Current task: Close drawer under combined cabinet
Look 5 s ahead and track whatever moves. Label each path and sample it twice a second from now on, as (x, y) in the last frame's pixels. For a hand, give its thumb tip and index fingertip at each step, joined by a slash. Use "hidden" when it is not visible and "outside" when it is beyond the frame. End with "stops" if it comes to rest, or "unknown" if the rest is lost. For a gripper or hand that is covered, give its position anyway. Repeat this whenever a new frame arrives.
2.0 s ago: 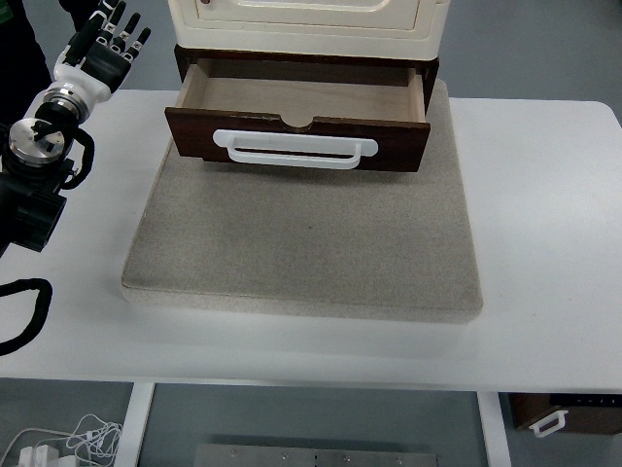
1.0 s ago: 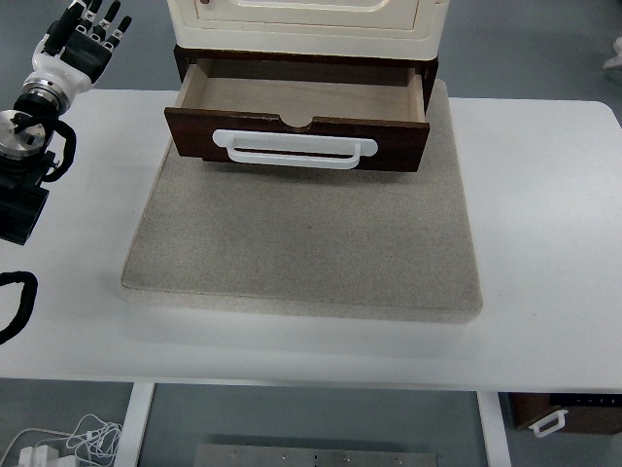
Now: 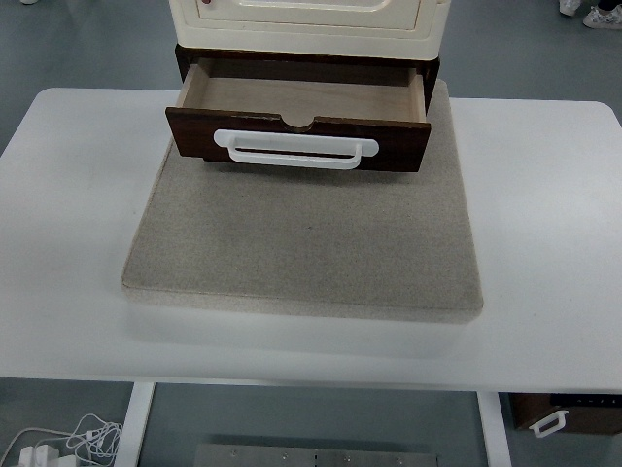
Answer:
dark wooden drawer with white handle: (298, 116) (298, 116) (298, 116) (298, 116) (298, 116) (298, 116) (298, 116) (299, 114) (300, 111) (302, 106) (303, 100)
black and white robot hand: outside outside outside (373, 91)/(434, 31) (369, 244)/(439, 150) (311, 292)/(374, 226) (295, 279)/(351, 225) (292, 258)/(344, 206) (286, 244)/(335, 194) (280, 225)/(325, 176) (277, 199)/(315, 148)

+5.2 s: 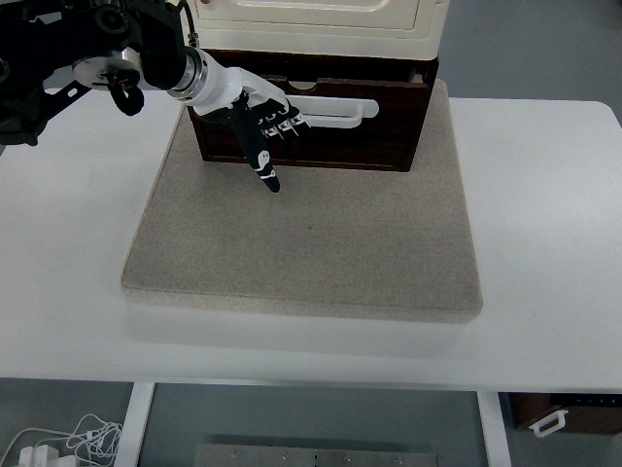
black and white robot hand: (276, 190)/(312, 138) (270, 183)/(302, 131) (268, 174)/(295, 119) (271, 168)/(298, 114) (307, 147)/(347, 85) (384, 91)/(443, 5) outside outside outside outside (107, 0)/(130, 0)

